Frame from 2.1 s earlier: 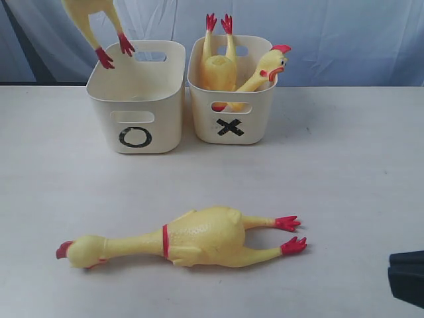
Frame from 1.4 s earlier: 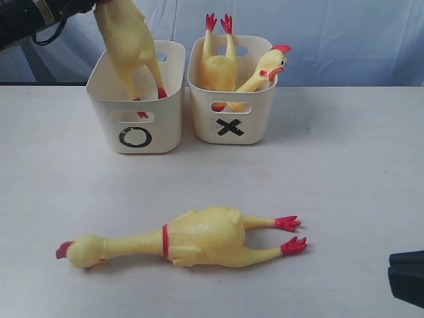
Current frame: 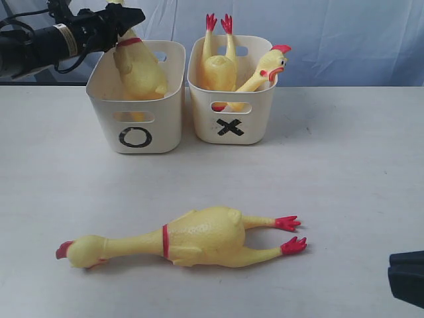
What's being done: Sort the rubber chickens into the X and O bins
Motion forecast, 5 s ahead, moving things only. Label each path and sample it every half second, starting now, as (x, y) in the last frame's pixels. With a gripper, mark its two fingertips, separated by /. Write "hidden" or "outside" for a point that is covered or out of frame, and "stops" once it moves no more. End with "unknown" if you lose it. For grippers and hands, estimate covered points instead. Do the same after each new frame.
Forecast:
robot's left gripper: (131, 28)/(143, 14) (127, 33)/(144, 25) (114, 33)/(135, 31) (123, 33)/(144, 33) (119, 33)/(141, 32) (143, 26)/(149, 26) outside outside (84, 83)/(84, 83) (108, 183)/(109, 183) (139, 209)/(139, 209)

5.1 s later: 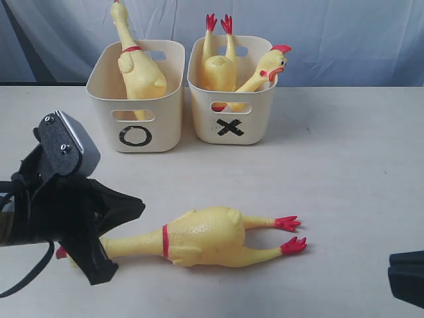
yellow rubber chicken: (189, 240) (189, 240) (189, 240) (189, 240) (189, 240) (189, 240) (189, 240) (190, 241) (194, 242) (195, 242) (201, 224)
robot's left gripper: (141, 209)/(141, 209) (133, 196)/(136, 199) (131, 181)/(148, 227) (166, 205)/(176, 254) (176, 187)/(201, 232) (197, 184)/(220, 229) (216, 199)/(228, 251) (226, 197)/(237, 246) (233, 214)/(242, 257) (234, 215)/(242, 256) (238, 194)/(247, 235)

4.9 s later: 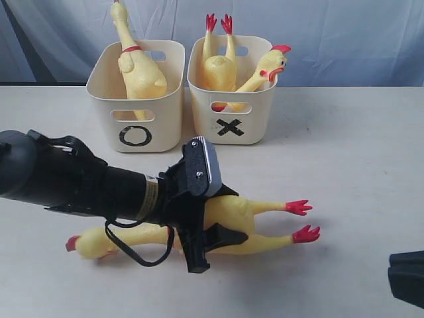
yellow rubber chicken: (200, 231) (205, 199) (201, 188) (191, 134) (187, 75) (123, 26) (52, 20) (63, 10) (86, 10) (106, 20) (116, 38)
robot's left gripper: (237, 200)/(246, 241) (235, 165)/(247, 205) (230, 153)/(243, 193) (217, 97)/(236, 134) (211, 30)/(232, 71) outside outside outside outside outside outside

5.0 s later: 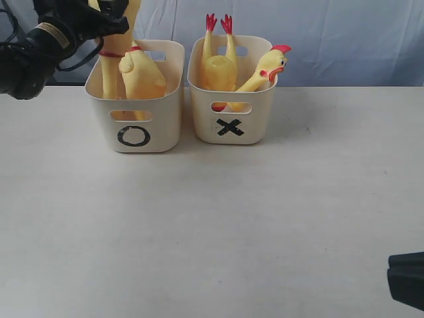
yellow rubber chicken: (116, 38) (126, 48) (128, 50) (132, 50) (133, 51) (130, 51) stops
robot's left gripper: outside (115, 11)/(142, 17) (119, 13)/(145, 20) (114, 14)/(145, 20) (112, 19)/(145, 25) outside/(141, 5) outside (20, 8)/(20, 8) outside outside outside

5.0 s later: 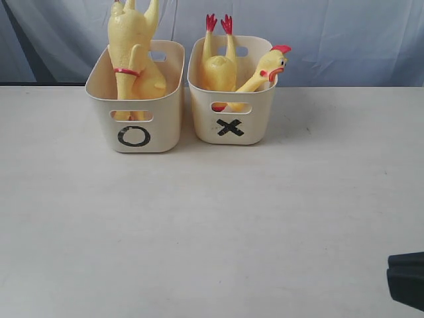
robot's right gripper: (381, 278)/(382, 276) (390, 278)/(390, 276) outside outside outside outside outside outside outside outside outside

